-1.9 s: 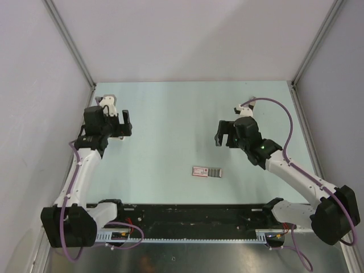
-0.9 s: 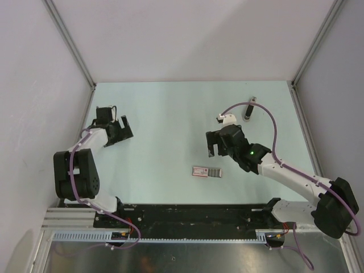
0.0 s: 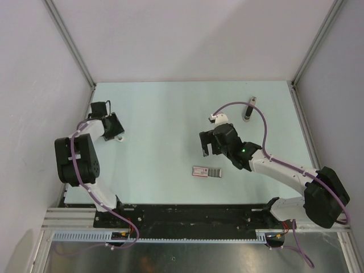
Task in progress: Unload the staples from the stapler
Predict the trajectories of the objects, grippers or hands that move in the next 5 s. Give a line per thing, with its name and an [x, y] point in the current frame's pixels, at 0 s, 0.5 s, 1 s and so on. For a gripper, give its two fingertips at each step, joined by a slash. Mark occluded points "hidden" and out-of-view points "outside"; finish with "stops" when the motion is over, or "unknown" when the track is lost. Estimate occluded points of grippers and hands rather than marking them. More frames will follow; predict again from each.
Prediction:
light blue stapler: [119, 131] [130, 133] [162, 150] [167, 154] [167, 154] [167, 154] [167, 154] [166, 153] [158, 132] [150, 136] [151, 135]
robot's left gripper: [115, 137]/[123, 132] [131, 138]/[136, 137] [160, 157]/[165, 158] [166, 161]/[177, 165] [143, 136]/[158, 136] [131, 136]/[148, 138] [129, 140]/[145, 142] [135, 143]/[145, 146] [144, 147]/[155, 155] [146, 145]/[156, 153] [150, 148]/[151, 148]
robot's right gripper: [203, 146]/[221, 141] [202, 146]/[220, 141] [204, 146]/[222, 140] [204, 147]/[222, 141] [187, 153]/[205, 147] [162, 160]/[179, 152] [164, 159]/[173, 155] [164, 157]/[169, 154] [156, 136]/[162, 135] [149, 143]/[154, 143] [149, 142]/[155, 143]

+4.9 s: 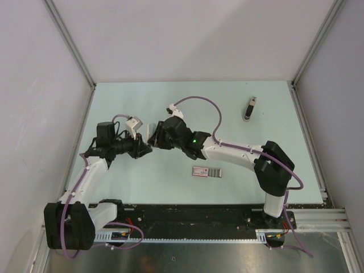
light blue stapler: [151, 134] [151, 138] [151, 142] [150, 148] [152, 148] [154, 148] [154, 152] hidden [151, 160] stops
short gray staple strip: hidden hidden hidden [128, 177] [125, 180] [121, 184] stops
robot's left gripper: [150, 148]/[152, 149] [147, 147]/[147, 147] [141, 147]/[141, 147] [136, 147]/[136, 147] [136, 148]/[140, 155] [135, 129]/[148, 140] [126, 124]/[142, 130] [124, 127]/[140, 131] [137, 128]/[153, 137] [143, 132]/[158, 142] [144, 137]/[158, 147]
robot's right gripper: [149, 142]/[155, 143] [150, 147]/[155, 147] [151, 155]/[156, 154] [153, 164]/[157, 162] [153, 163]/[157, 161] [159, 157]/[164, 156] [150, 164]/[155, 162] [151, 170]/[164, 163] [207, 105]/[225, 109] [240, 110]/[256, 116] [243, 107]/[256, 112]

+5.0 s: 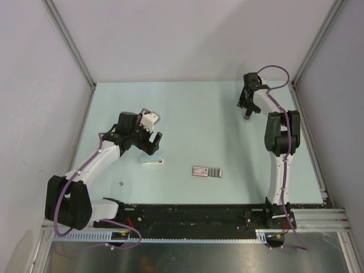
black and beige stapler: [250, 109] [243, 112] [195, 127] [186, 125] [183, 126] [186, 128] [190, 130] [194, 134] [196, 140] [196, 140] [211, 141]
robot's left gripper: [144, 137]/[158, 147] [147, 139]/[160, 149] [162, 138]/[173, 148] [172, 138]/[181, 146] [179, 142]/[182, 146] [178, 141]/[178, 141] [174, 139]/[174, 140] [171, 136]/[171, 137] [169, 134]/[170, 135] [170, 130]/[170, 131] [183, 130]/[187, 141]
robot's right gripper: [244, 108]/[255, 112] [240, 114]/[245, 116] [194, 130]/[199, 131] [182, 128]/[187, 130] [180, 133]/[185, 135] [182, 138]/[186, 140] [190, 145]/[194, 146] [200, 152]/[204, 151] [204, 159]/[208, 158] [206, 159]/[211, 157] [213, 133]/[218, 134]

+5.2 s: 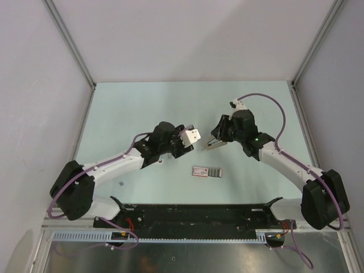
black and beige stapler: [216, 142] [220, 136] hidden hidden hidden [211, 130] stops
robot's left gripper: [182, 136]/[188, 147] [173, 134]/[180, 143] [168, 134]/[175, 143] [167, 136]/[175, 145] [170, 139]/[177, 148] [176, 138]/[181, 149] [175, 141]/[179, 154] [175, 142]/[180, 156] [176, 143]/[179, 155] [177, 148]/[178, 152] [177, 150]/[178, 151]
robot's right gripper: [213, 132]/[218, 132] [217, 122]/[222, 122] [215, 109]/[221, 109] [210, 116]/[215, 116] [209, 128]/[214, 128] [205, 126]/[219, 127] [214, 126]/[230, 128] [216, 127]/[231, 130] [216, 127]/[229, 130] [218, 127]/[230, 129] [220, 126]/[230, 128]

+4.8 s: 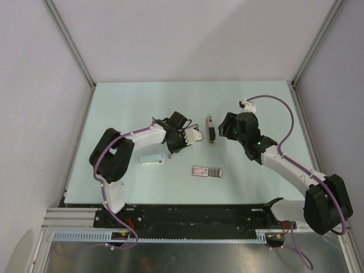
robot's left gripper: [177, 150]/[178, 152] [181, 148]/[181, 149] [203, 108]/[204, 108] [210, 112]/[210, 112] [212, 113]/[212, 113] [212, 112]/[212, 113] [205, 108]/[209, 113] [192, 140]/[196, 148] [198, 146]/[202, 154] [199, 155]/[201, 163] [196, 159]/[199, 166]
robot's right gripper: [220, 127]/[230, 129] [221, 123]/[231, 125] [218, 119]/[227, 116] [209, 119]/[215, 113] [204, 118]/[208, 115] [205, 117]/[206, 116] [209, 122]/[211, 122] [226, 145]/[228, 145] [232, 155]/[235, 155] [232, 156]/[234, 156] [230, 158]/[232, 158]

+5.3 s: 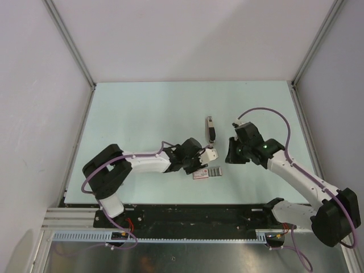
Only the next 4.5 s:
robot's left gripper: [194, 160]/[197, 168] [174, 133]/[182, 142] [166, 130]/[175, 139] [166, 131]/[175, 140] [167, 131]/[175, 141] [167, 131]/[175, 141] [167, 131]/[175, 140] [167, 131]/[175, 140] [170, 135]/[177, 145] [168, 146]/[172, 158]
robot's right gripper: [226, 161]/[229, 161] [217, 171]/[220, 171] [211, 174]/[213, 174] [210, 174]/[213, 173] [211, 174]/[213, 174] [211, 174]/[213, 174] [211, 174]/[213, 173] [210, 173]/[214, 172] [210, 157]/[215, 156] [217, 151]/[226, 150]

